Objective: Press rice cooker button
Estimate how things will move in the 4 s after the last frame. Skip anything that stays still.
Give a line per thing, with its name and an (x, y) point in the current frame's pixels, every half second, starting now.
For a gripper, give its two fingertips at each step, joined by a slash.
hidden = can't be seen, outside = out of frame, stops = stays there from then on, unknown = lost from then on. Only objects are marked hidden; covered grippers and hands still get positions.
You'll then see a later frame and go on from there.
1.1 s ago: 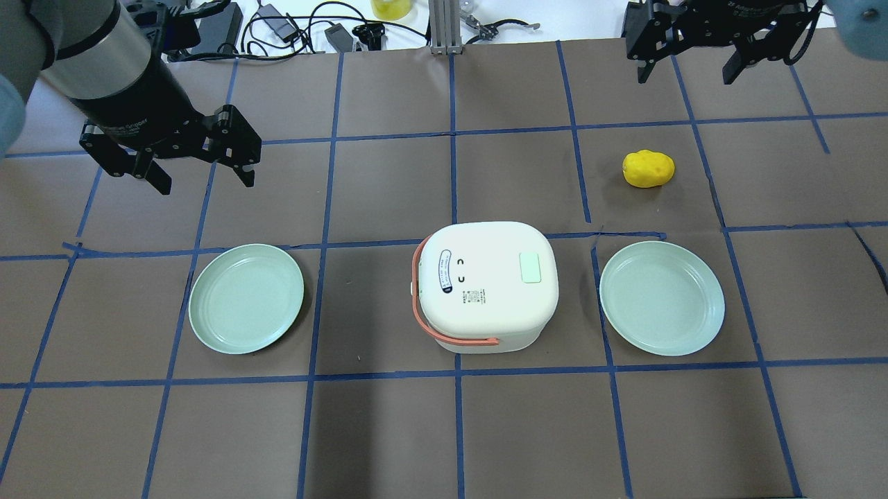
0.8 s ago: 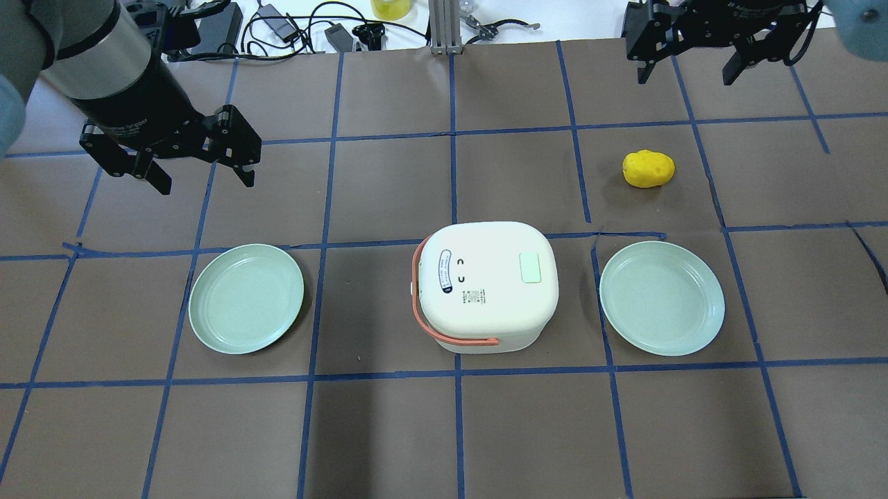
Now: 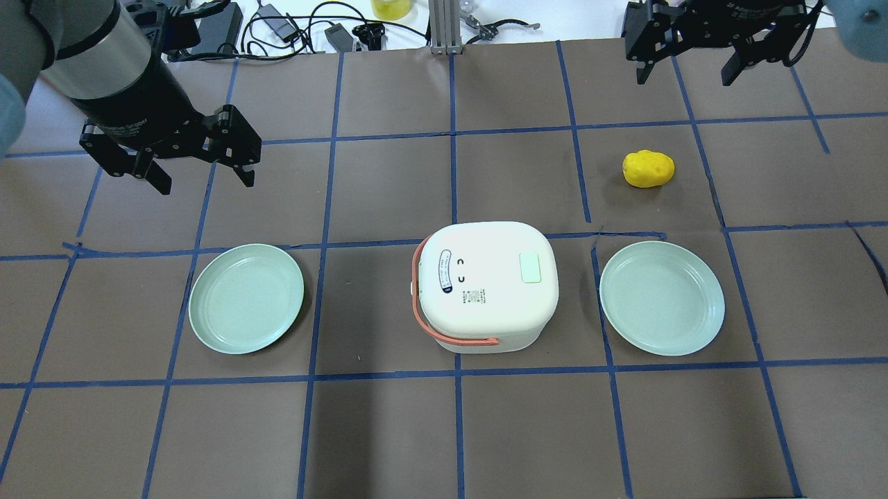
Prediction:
robot's right gripper: (644, 77)/(723, 79) (643, 81)/(722, 82) (624, 126)/(654, 126) (565, 213)/(571, 212) (536, 262)/(537, 262) (530, 271)/(531, 271) (527, 232)/(564, 232) (596, 141)/(672, 141) (644, 89)/(722, 86)

